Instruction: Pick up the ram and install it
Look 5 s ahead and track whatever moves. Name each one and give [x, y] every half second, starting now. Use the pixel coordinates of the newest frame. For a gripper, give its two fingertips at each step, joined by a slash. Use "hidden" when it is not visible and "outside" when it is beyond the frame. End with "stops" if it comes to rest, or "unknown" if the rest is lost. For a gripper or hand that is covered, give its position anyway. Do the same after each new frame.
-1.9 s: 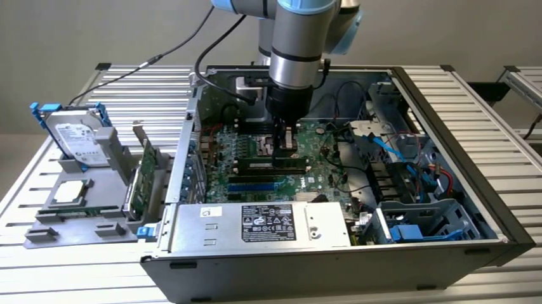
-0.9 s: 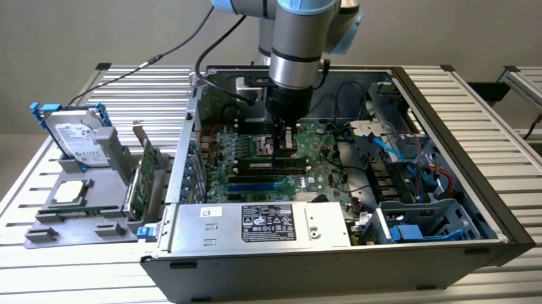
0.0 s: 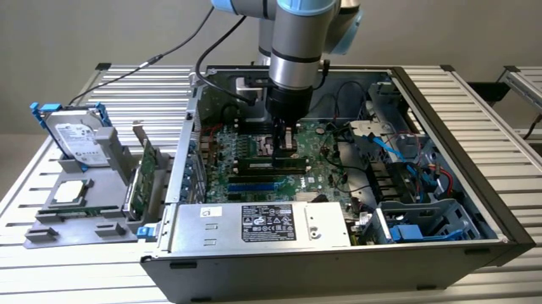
gripper: [277, 164]/[277, 165] [277, 164]/[277, 165] [277, 165]/[277, 166] [277, 165]/[277, 166] [277, 165]/[277, 166] [277, 165]/[277, 166] [277, 165]/[277, 166] [276, 163]/[277, 169] [275, 157]/[277, 169] [275, 151]/[277, 165] [275, 149]/[277, 163]

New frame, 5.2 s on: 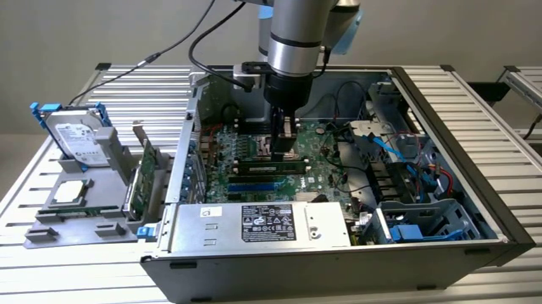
gripper: [275, 151]/[277, 162] [275, 154]/[276, 159] [275, 156]/[276, 156] [275, 156]/[275, 156] [275, 156]/[275, 156] [275, 159]/[275, 159] [275, 162]/[275, 162] [275, 164]/[275, 164] [275, 160]/[275, 160] stops

